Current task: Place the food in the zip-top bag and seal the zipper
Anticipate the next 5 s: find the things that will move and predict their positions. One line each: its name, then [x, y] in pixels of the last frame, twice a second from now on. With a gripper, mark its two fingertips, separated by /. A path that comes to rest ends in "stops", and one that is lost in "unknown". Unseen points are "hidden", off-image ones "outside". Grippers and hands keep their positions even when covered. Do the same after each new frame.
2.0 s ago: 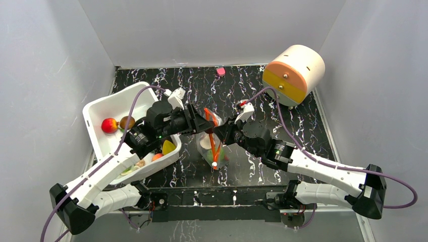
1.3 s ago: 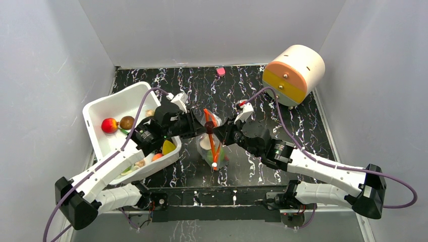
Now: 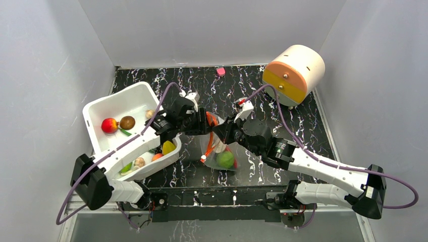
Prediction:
clear zip-top bag with orange zipper: [219, 144] [215, 142] [209, 137] [219, 134] [237, 126] [238, 131] [235, 138] stops
dark red plum: [215, 130] [216, 132] hidden [219, 130] [239, 134] hidden hidden hidden hidden hidden hidden
round green fruit: [225, 159] [217, 158] [203, 154] [216, 152] [234, 147] [241, 149] [245, 152] stops
robot's left gripper: [203, 130]/[212, 130] [208, 130]/[208, 130] [211, 125]/[211, 125] [215, 127]/[216, 127] [198, 125]/[209, 126] [171, 122]/[184, 119] [147, 123]/[158, 117] [144, 120]/[149, 116] [153, 122]/[159, 117] [157, 124]/[160, 121] [153, 124]/[156, 122]
robot's right gripper: [213, 128]/[213, 128] [216, 126]/[216, 126] [226, 125]/[226, 125] [235, 120]/[235, 120] [249, 119]/[249, 119] [241, 123]/[241, 123] [231, 128]/[231, 128] stops

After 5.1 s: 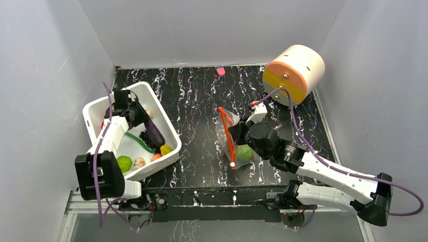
clear zip-top bag with orange zipper: [233, 139] [230, 140] [226, 142] [220, 142] [214, 140] [214, 139] [216, 140] [215, 141] [212, 139] [216, 132] [221, 133]
purple eggplant: [152, 130] [146, 121] [153, 108] [173, 109] [192, 112] [204, 114] [206, 117] [206, 122] [209, 131] [213, 135] [217, 137]
round green fruit: [244, 153] [241, 154] [237, 156] [230, 157] [223, 158] [223, 156] [223, 157] [221, 159] [219, 159] [223, 150] [225, 153]
robot's left gripper: [145, 120]/[149, 117] [135, 108]/[139, 106] [147, 90]/[150, 89] [172, 96]/[174, 96] [193, 96]/[195, 97] [201, 99]/[204, 100] [202, 100]/[204, 101] [204, 108]/[206, 108] [207, 120]/[210, 121] [203, 118]/[210, 119] [208, 127]/[213, 127]
robot's right gripper: [229, 128]/[229, 128] [226, 128]/[226, 128] [220, 130]/[220, 130] [216, 130]/[216, 130] [213, 126]/[213, 126] [211, 124]/[211, 124] [210, 123]/[210, 123] [209, 122]/[209, 122] [210, 119]/[210, 119] [218, 119]/[218, 119] [219, 118]/[219, 118]

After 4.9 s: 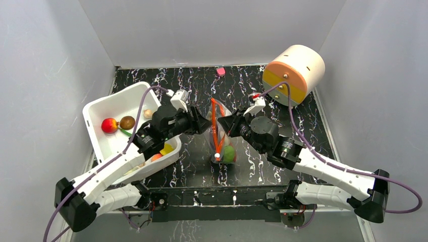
clear zip-top bag with orange zipper: [221, 133] [215, 132] [222, 132] [237, 132] [247, 127] [241, 134] [234, 138] [230, 139] stops
purple eggplant: [217, 137] [216, 138] [225, 134] [237, 134] [249, 130] [242, 137] [234, 140] [229, 141] stops
round green fruit: [227, 154] [207, 151] [215, 151] [241, 152] [254, 145] [249, 153] [244, 155] [241, 155] stops
robot's left gripper: [205, 123]/[212, 123] [213, 126]/[213, 126] [223, 127]/[223, 127] [219, 124]/[226, 126] [196, 115]/[208, 116] [166, 112]/[178, 110] [146, 111]/[154, 106] [141, 114]/[147, 109] [144, 119]/[150, 114] [145, 119]/[151, 113] [147, 116]/[151, 113]
robot's right gripper: [219, 118]/[219, 118] [223, 119]/[223, 119] [236, 122]/[236, 122] [243, 119]/[243, 119] [255, 115]/[255, 115] [240, 123]/[240, 123] [230, 126]/[230, 126] stops

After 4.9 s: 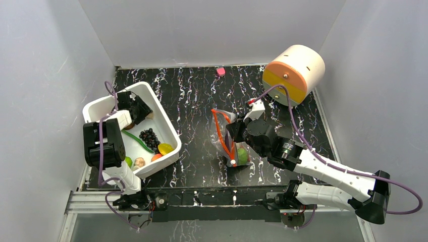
clear zip-top bag with orange zipper: [230, 139] [230, 139] [229, 140] [227, 140] [225, 140] [224, 140] [220, 139] [220, 140] [220, 139] stops
purple eggplant: [229, 141] [229, 141] [227, 142] [224, 142] [223, 142] [221, 141] [218, 140] stops
beige garlic bulb: [148, 114] [147, 116] [143, 110] [159, 109] [185, 111] [208, 120] [214, 125] stops
round green fruit: [240, 155] [240, 155] [239, 156] [238, 156] [237, 156] [233, 156] [227, 157] [227, 158] [227, 158] [228, 157] [225, 153]
robot's left gripper: [146, 117]/[152, 111] [145, 118]/[149, 114] [141, 114]/[145, 110] [146, 108]/[150, 105] [165, 110]/[168, 108] [195, 116]/[198, 114] [211, 126]/[214, 124] [212, 129]/[216, 127] [210, 129]/[216, 127] [207, 126]/[214, 124] [202, 126]/[208, 125]
robot's right gripper: [227, 125]/[227, 125] [227, 125]/[227, 125] [224, 127]/[224, 127] [221, 128]/[221, 128] [218, 127]/[218, 127] stops

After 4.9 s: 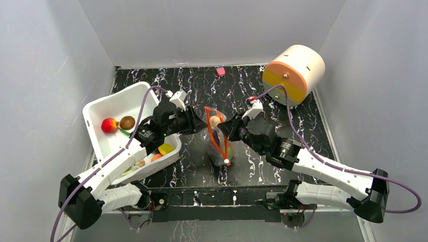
clear zip-top bag with orange zipper: [218, 136] [218, 137] [223, 135] [230, 133] [226, 135] [225, 136] [223, 135] [222, 134] [222, 133] [224, 132] [226, 130]
purple eggplant: [216, 139] [215, 146] [221, 144] [228, 141] [224, 142] [224, 142] [222, 140] [221, 138] [221, 137] [223, 136] [226, 135]
beige garlic bulb: [215, 122] [217, 136] [222, 138] [228, 135] [222, 137] [223, 138] [221, 137] [219, 135] [218, 134] [221, 133] [224, 132]
round green fruit: [225, 153] hidden hidden [238, 152] hidden hidden hidden hidden [231, 148] [233, 146] [235, 144]
robot's left gripper: [204, 126]/[207, 126] [211, 126]/[211, 126] [210, 126]/[211, 126] [191, 115]/[207, 115] [156, 106]/[177, 103] [125, 113]/[142, 105] [113, 114]/[128, 107] [104, 119]/[118, 114] [103, 126]/[119, 122] [104, 128]/[120, 124] [107, 128]/[118, 125]
robot's right gripper: [219, 125]/[219, 125] [226, 125]/[226, 125] [232, 122]/[232, 122] [232, 121]/[232, 121] [233, 122]/[233, 122] [231, 124]/[231, 124] [225, 121]/[225, 121] [222, 118]/[222, 118] [223, 118]/[223, 118] [226, 117]/[226, 117] [229, 116]/[229, 116]

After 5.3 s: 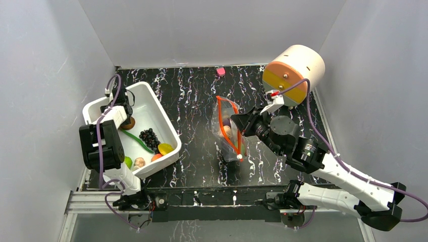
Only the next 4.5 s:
clear zip-top bag with orange zipper: [228, 130] [226, 132] [225, 136] [224, 140] [222, 139] [223, 138] [225, 137] stops
purple eggplant: [227, 135] [226, 137] [224, 141] [223, 144] [221, 143] [222, 143] [224, 142] stops
beige garlic bulb: [226, 131] [224, 133] [223, 138] [221, 142] [220, 141] [220, 140] [223, 138] stops
red apple: hidden hidden [136, 122] [146, 111] [145, 106] [145, 106] [145, 105] [145, 104] [142, 107] [138, 111]
round green fruit: [237, 143] [235, 146] [234, 151] [234, 155] hidden hidden [235, 152] stops
robot's left gripper: [108, 127]/[119, 125] [111, 122]/[121, 119] [126, 122]/[135, 119] [135, 122]/[143, 119] [133, 114]/[146, 109] [133, 105]/[147, 102] [137, 107]/[151, 105] [140, 107]/[150, 106] [133, 107]/[144, 105] [132, 115]/[142, 111]
robot's right gripper: [232, 116]/[232, 116] [232, 117]/[232, 117] [229, 120]/[229, 120] [226, 126]/[226, 126] [224, 126]/[224, 126] [225, 125]/[225, 125] [227, 124]/[227, 124] [229, 123]/[229, 123] stops

